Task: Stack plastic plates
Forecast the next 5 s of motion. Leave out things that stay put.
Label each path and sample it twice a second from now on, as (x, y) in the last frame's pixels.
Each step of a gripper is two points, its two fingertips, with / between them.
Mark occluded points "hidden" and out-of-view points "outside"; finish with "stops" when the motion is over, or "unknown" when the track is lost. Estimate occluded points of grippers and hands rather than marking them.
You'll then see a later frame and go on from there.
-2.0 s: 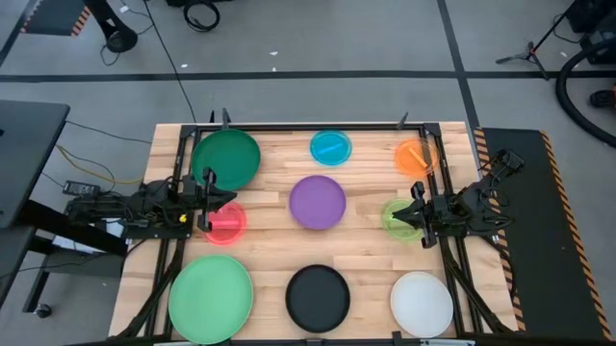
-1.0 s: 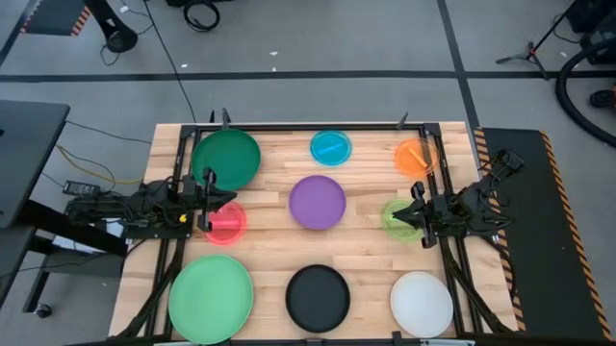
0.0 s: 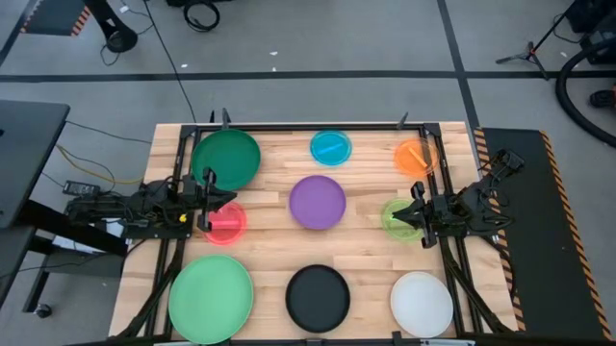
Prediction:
light green plate: (211, 299) (211, 299) (211, 299) (211, 299) (211, 299) (211, 299) (211, 298) (212, 296) (212, 296) (218, 304) (235, 248)
robot's left gripper: (236, 195)/(236, 196) (237, 197)/(237, 197) (234, 216)/(234, 216) (243, 223)/(243, 226) (240, 246)/(238, 254) (211, 268)/(208, 279) (192, 248)/(193, 264) (200, 251)/(202, 265) (202, 262)/(203, 268) (206, 272)/(206, 273) (232, 260)/(233, 261)

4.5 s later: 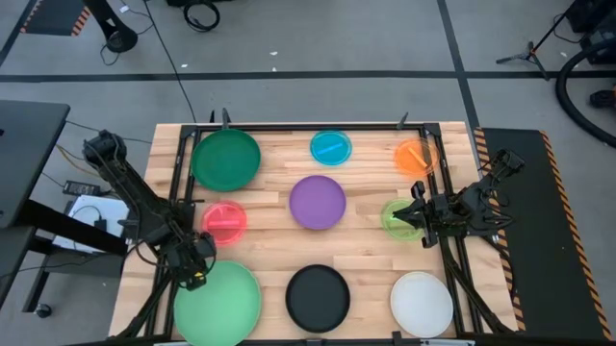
light green plate: (218, 304) (235, 248) (252, 193) (256, 169) (256, 153) (257, 137) (258, 134) (244, 146) (228, 147) (222, 149) (226, 153)
robot's left gripper: (206, 272)/(206, 273) (232, 260)/(233, 261) (232, 176)/(232, 177) (214, 131)/(215, 131) (211, 138)/(212, 138) (225, 151)/(226, 150) (237, 160)/(238, 159) (216, 168)/(217, 167) (202, 169)/(204, 168) (202, 173)/(203, 172) (203, 174)/(204, 172)

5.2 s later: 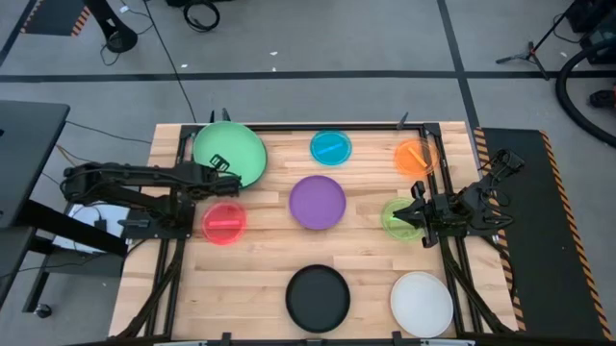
robot's left gripper: (208, 176)/(209, 174) (213, 178)/(215, 177) (212, 183)/(215, 179) (209, 178)/(216, 171) (223, 175)/(232, 172) (239, 188)/(248, 187) (265, 180)/(273, 185) (294, 226)/(298, 235) (286, 256)/(292, 263) (289, 267)/(293, 274) (292, 265)/(298, 277)

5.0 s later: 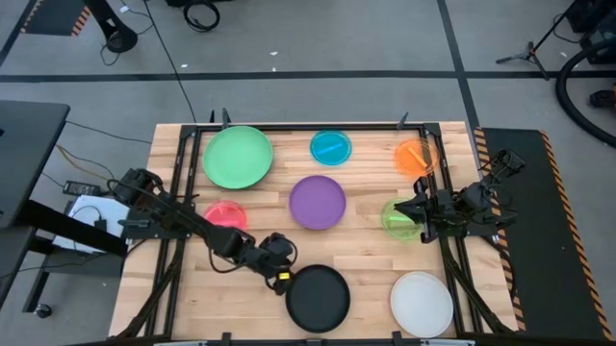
robot's left gripper: (292, 265)/(298, 277) (290, 261)/(297, 275) (291, 259)/(297, 272) (293, 250)/(301, 263) (293, 247)/(301, 260) (293, 247)/(301, 260) (294, 248)/(302, 261) (296, 253)/(304, 266) (294, 262)/(301, 275) (294, 266)/(301, 279) (291, 269)/(298, 282)
robot's right gripper: (394, 207)/(394, 205) (394, 206)/(394, 204) (394, 206)/(394, 204) (388, 194)/(388, 192) (380, 194)/(380, 192) (375, 197)/(375, 196) (367, 202)/(367, 201) (362, 200)/(362, 199) (354, 201)/(355, 201) (354, 205)/(354, 204) (355, 211)/(355, 210)

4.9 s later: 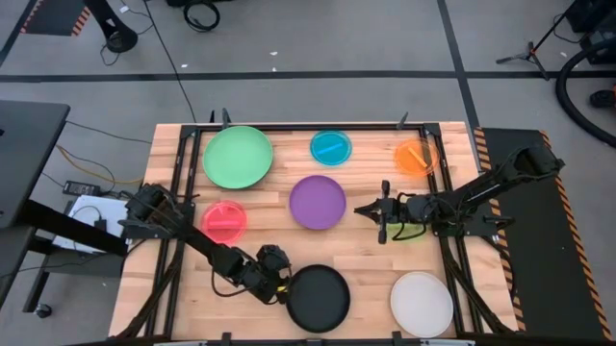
black plate: (318, 298) (317, 299) (313, 302) (312, 278) (317, 212) (319, 206) (321, 202) stops
robot's left gripper: (291, 267)/(299, 280) (292, 273)/(298, 283) (293, 277)/(295, 281) (298, 259)/(299, 259) (296, 188)/(297, 188) (298, 194)/(299, 194) (290, 191)/(298, 195) (290, 217)/(299, 224) (284, 233)/(292, 242) (282, 238)/(290, 248) (283, 238)/(290, 247)
robot's right gripper: (354, 210)/(355, 210) (355, 211)/(355, 210) (355, 211)/(355, 210) (355, 210)/(355, 209) (355, 211)/(355, 210) (358, 232)/(357, 230) (359, 247)/(358, 241) (372, 277)/(373, 272) (392, 287)/(393, 284) (390, 306)/(396, 296) (389, 319)/(396, 309)

